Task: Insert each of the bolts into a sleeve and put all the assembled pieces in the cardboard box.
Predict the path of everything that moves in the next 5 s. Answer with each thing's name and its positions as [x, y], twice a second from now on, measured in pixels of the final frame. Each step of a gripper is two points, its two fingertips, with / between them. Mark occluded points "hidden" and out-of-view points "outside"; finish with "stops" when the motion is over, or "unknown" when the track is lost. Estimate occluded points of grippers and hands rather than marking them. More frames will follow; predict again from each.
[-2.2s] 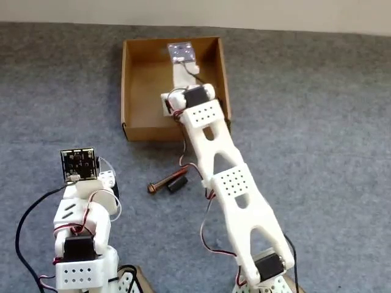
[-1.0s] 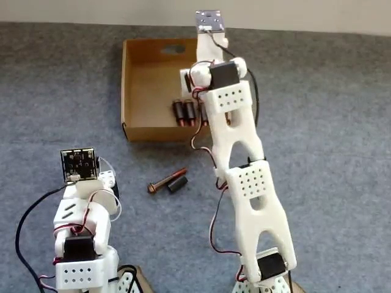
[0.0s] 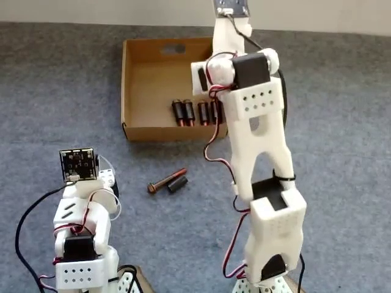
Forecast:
black sleeve: [177, 184] [177, 184] [177, 184] [177, 184] hidden hidden hidden hidden hidden hidden [206, 168]
right gripper: [210, 84]/[224, 82] [198, 114]/[213, 112] [187, 147]/[201, 143] [176, 179]/[189, 173] [171, 187]/[185, 180] [170, 189]/[184, 181] [169, 194]/[182, 184] [173, 190]/[187, 181] [171, 190]/[185, 180] [184, 182]/[198, 175] [210, 174]/[222, 169]

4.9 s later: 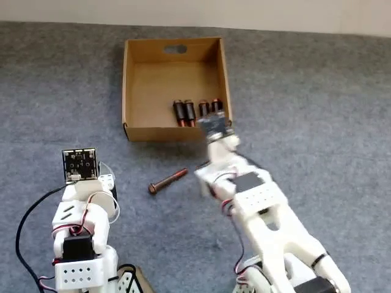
black sleeve: [206, 168] hidden hidden [243, 189] [245, 188] [243, 190] [243, 191] hidden hidden hidden hidden
left gripper: [93, 196]/[101, 196] [93, 196]/[101, 196] [93, 193]/[101, 193] [97, 180]/[104, 180] stops
right gripper: [203, 173]/[216, 167] [234, 178]/[247, 175] [234, 183]/[248, 180] [235, 189]/[250, 186] [238, 186]/[252, 189] [236, 187]/[250, 192] [236, 189]/[250, 193] [234, 191]/[248, 192] [231, 193]/[244, 192] [228, 194]/[240, 191] [224, 196]/[236, 192]

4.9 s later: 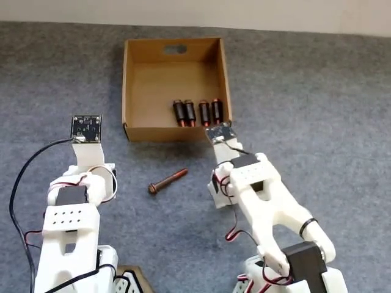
copper-coloured bolt: [167, 181] [167, 181] [167, 181] [167, 181] [167, 181] [167, 181] [167, 181] [167, 181] [167, 181] [163, 184] [165, 195]
black sleeve: hidden hidden hidden hidden hidden [246, 167] [264, 165] [271, 164] [271, 164] [270, 166] [270, 167]
left gripper: [97, 178]/[104, 178] [97, 178]/[104, 178] [97, 178]/[104, 178] [108, 177]/[116, 177] [120, 175]/[127, 176] [133, 175]/[140, 178] [147, 179]/[154, 183] [148, 182]/[161, 190] [147, 180]/[161, 191] [150, 182]/[159, 194] [154, 192]/[159, 204]
right gripper: [225, 195]/[237, 192] [220, 197]/[232, 193] [221, 192]/[233, 188] [226, 184]/[237, 181] [230, 175]/[242, 173] [240, 168]/[252, 168] [257, 164]/[270, 166] [265, 162]/[277, 165] [265, 162]/[277, 165] [264, 165]/[276, 168] [263, 165]/[276, 168]

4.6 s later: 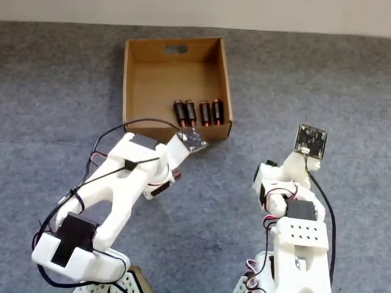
copper-coloured bolt: [162, 184] [166, 198] [169, 209] [169, 209] [175, 200] [179, 193] [180, 191] [180, 191] [180, 191] [176, 186] [174, 185]
left gripper: [151, 183]/[159, 195] [155, 194]/[159, 206] [159, 202]/[160, 216] [149, 208]/[153, 228] [156, 194]/[162, 214] [157, 180]/[168, 195] [156, 173]/[173, 183] [160, 176]/[182, 178] [167, 185]/[189, 186] [170, 182]/[182, 182] [170, 181]/[180, 182]

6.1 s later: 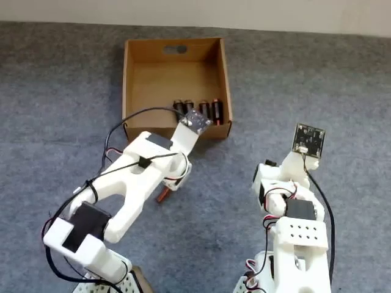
copper-coloured bolt: [172, 186] [172, 186] hidden hidden [152, 179] [143, 178] [140, 121] [156, 95] [183, 96] [203, 88] [215, 98]
black sleeve: [270, 167] [270, 167] [269, 163] [267, 157] [241, 136] [217, 141] [220, 135] [221, 132] [221, 132] [221, 132] hidden
left gripper: [170, 179]/[178, 184] [170, 179]/[178, 184] [165, 180]/[173, 186] [156, 183]/[164, 188] [150, 177]/[159, 180] [139, 172]/[148, 174] [134, 120]/[147, 119] [149, 96]/[166, 94] [176, 95]/[196, 93] [197, 87]/[215, 87] [210, 97]/[227, 98]
right gripper: [263, 165]/[276, 168] [263, 165]/[276, 168] [261, 162]/[275, 165] [258, 156]/[273, 159] [232, 137]/[249, 137] [208, 142]/[225, 140] [211, 137]/[228, 135] stops

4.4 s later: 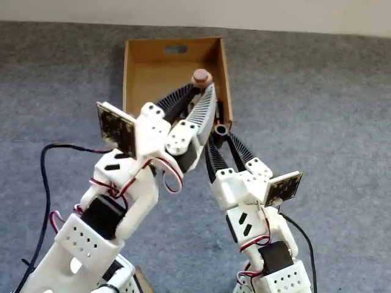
copper-coloured bolt: [201, 86] [213, 96] [220, 104] [219, 104] [214, 99] [210, 93] [211, 96] [211, 98] [214, 95] [216, 92] [221, 97]
left gripper: [194, 85]/[213, 84] [207, 95]/[224, 96] [215, 103]/[231, 105] [214, 103]/[229, 105] [210, 98]/[226, 98] [205, 93]/[222, 92] [206, 95]/[222, 95] [206, 97]/[222, 96] [209, 94]/[225, 94] [211, 90]/[226, 91] [216, 94]/[231, 96]

